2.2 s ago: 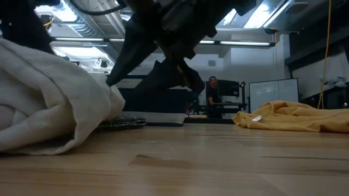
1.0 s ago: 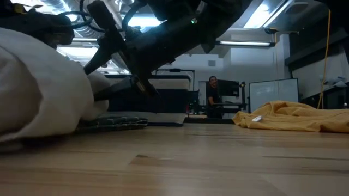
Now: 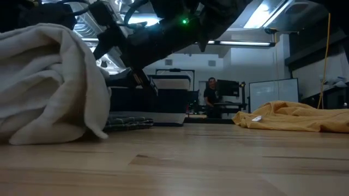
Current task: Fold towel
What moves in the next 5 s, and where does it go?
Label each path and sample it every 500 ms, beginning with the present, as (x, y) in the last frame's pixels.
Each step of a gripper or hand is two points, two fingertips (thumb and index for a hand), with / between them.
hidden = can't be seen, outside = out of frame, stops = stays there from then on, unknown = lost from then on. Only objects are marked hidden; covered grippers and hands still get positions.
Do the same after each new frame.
white towel: (47, 87) (45, 76) (45, 64) (45, 54) (48, 63) (73, 81) (75, 86) (79, 96) stops
left gripper: (44, 68)/(41, 70) (48, 58)/(45, 60) (51, 46)/(49, 48) (55, 35)/(52, 37) (57, 36)/(54, 37) (65, 44)/(62, 43) (65, 49)/(63, 47) (74, 46)/(71, 44) (79, 33)/(76, 31) (59, 47)/(56, 45) (64, 70)/(61, 69)
right gripper: (89, 63)/(98, 83) (80, 46)/(91, 66) (75, 30)/(87, 49) (73, 18)/(85, 36) (66, 20)/(77, 37) (57, 25)/(70, 40) (61, 32)/(73, 47) (71, 34)/(79, 50) (78, 23)/(85, 38) (85, 57)/(96, 67) (113, 78)/(125, 82)

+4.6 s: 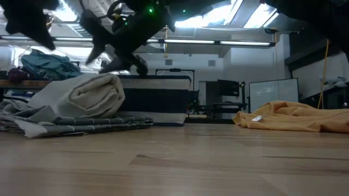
white towel: (80, 97) (80, 97) (80, 97) (70, 95) (62, 80) (55, 66) (49, 66) (44, 70) stops
grey checked towel: (72, 122) (72, 122) (72, 122) (65, 123) (63, 124) (61, 125) (61, 125) (60, 126) (58, 127) stops
navy and white striped basket: (141, 101) (143, 101) (143, 101) (141, 101) (146, 100) (152, 100) (154, 100) stops
left gripper: (55, 50)/(52, 47) (67, 75)/(63, 74) (73, 89)/(69, 88) (65, 88)/(62, 87) (53, 58)/(49, 57) (41, 28)/(37, 28) outside outside outside outside outside
right gripper: (86, 64)/(99, 72) (119, 82)/(131, 85) (122, 91)/(134, 93) (97, 87)/(108, 97) (75, 64)/(89, 76) (54, 40)/(70, 55) (36, 34)/(55, 52) (19, 33)/(40, 53) (1, 26)/(24, 52) (0, 21)/(17, 49) (0, 12)/(6, 41)
hand on the left: outside outside outside outside outside outside outside (126, 56)/(120, 57) (104, 52)/(98, 54) (101, 59)/(95, 64) (113, 69)/(108, 73)
hand on the right: outside outside outside outside outside outside outside (175, 55)/(171, 60) (183, 45)/(181, 52) (172, 55)/(172, 65) (158, 66)/(155, 72)

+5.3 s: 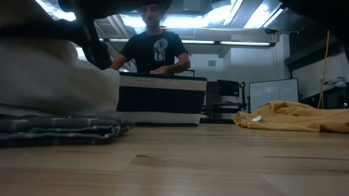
left gripper: outside outside outside (56, 35)/(51, 34) (72, 57)/(66, 57) (62, 44)/(57, 43) (50, 23)/(45, 22) outside outside outside outside
right gripper: (0, 5)/(0, 34) (38, 21)/(41, 39) (76, 37)/(81, 44) (115, 53)/(122, 49) (136, 72)/(149, 77) (133, 66)/(148, 72) (137, 56)/(150, 60) (132, 36)/(144, 41) (116, 15)/(128, 23) outside outside
hand on the left: (113, 71)/(109, 75) (120, 62)/(113, 66) (126, 52)/(118, 58) (133, 42)/(123, 49) (132, 53)/(125, 60) (135, 70)/(132, 74) (148, 73)/(144, 77) (164, 80)/(161, 85) (170, 87)/(168, 92) (169, 83)/(165, 87) (153, 71)/(149, 74)
hand on the right: (154, 70)/(150, 72) (165, 62)/(164, 66) (176, 54)/(177, 60) (187, 46)/(191, 53) (186, 58)/(190, 64) (184, 73)/(186, 78) (195, 79)/(197, 84) (210, 92)/(211, 98) (215, 107)/(218, 112) (211, 97)/(212, 102) (196, 70)/(192, 74)

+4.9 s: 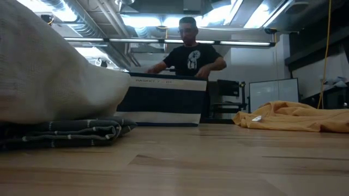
white towel: (48, 73) (48, 73) (48, 73) (48, 73) (48, 73) (48, 73) (48, 73) (48, 73) (49, 73) (59, 73) (65, 72)
right gripper: outside outside (244, 17)/(248, 28) (199, 14)/(202, 34) (137, 41)/(150, 65) (117, 46)/(137, 78) (47, 67)/(80, 100) (43, 79)/(74, 117) (36, 65)/(63, 103) (13, 38)/(24, 78) (0, 13)/(0, 55)
hand on the left: (151, 72)/(147, 75) (160, 66)/(156, 72) (164, 43)/(162, 40) (165, 44)/(162, 41) (163, 51)/(161, 48) outside outside outside outside outside (208, 111)/(206, 116)
hand on the right: (198, 73)/(195, 77) (185, 57)/(182, 62) (184, 43)/(182, 45) (185, 41)/(182, 44) (180, 39)/(177, 41) outside outside (215, 103)/(217, 108) (230, 106)/(232, 113) (237, 108)/(238, 115) (242, 110)/(245, 116)

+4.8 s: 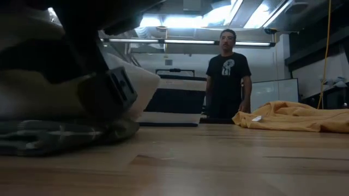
white towel: (65, 73) (65, 70) (64, 69) (63, 69) (63, 69) (60, 68) (58, 69) (60, 74) (62, 81) stops
right gripper: (0, 22)/(0, 63) (0, 0)/(0, 44) (15, 10)/(23, 41) (29, 19)/(45, 43) (25, 17)/(43, 40) (0, 0)/(11, 30) (0, 0)/(0, 24) (0, 0)/(0, 9) (0, 0)/(0, 3) outside (52, 34)/(97, 53)
hand on the left: (209, 111)/(207, 115) (206, 113)/(204, 117) (213, 111)/(211, 115) (219, 110)/(216, 114) (216, 113)/(214, 117) outside outside outside outside outside outside
hand on the right: (240, 110)/(243, 116) (245, 110)/(248, 115) (256, 109)/(258, 115) (258, 110)/(260, 116) (230, 112)/(229, 117) outside outside outside outside outside outside

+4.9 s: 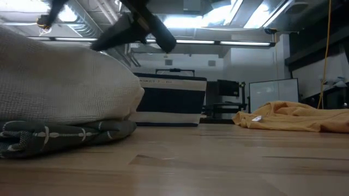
white towel: (62, 81) (69, 90) (73, 95) (76, 97) (77, 93) (77, 97) (76, 99) (75, 101) (73, 106) (69, 105) (57, 70)
grey checked towel: (60, 137) (64, 138) (67, 139) (69, 140) (70, 139) (70, 139) (70, 140) (70, 141) (69, 142) (65, 143) (60, 140)
right gripper: (45, 28)/(91, 48) (79, 57)/(119, 73) (81, 65)/(124, 80) (61, 61)/(114, 75) (69, 35)/(115, 55) (125, 31)/(157, 49) (140, 42)/(169, 57) (129, 61)/(157, 77) (120, 93)/(146, 109) (127, 90)/(135, 93) (107, 36)/(120, 41)

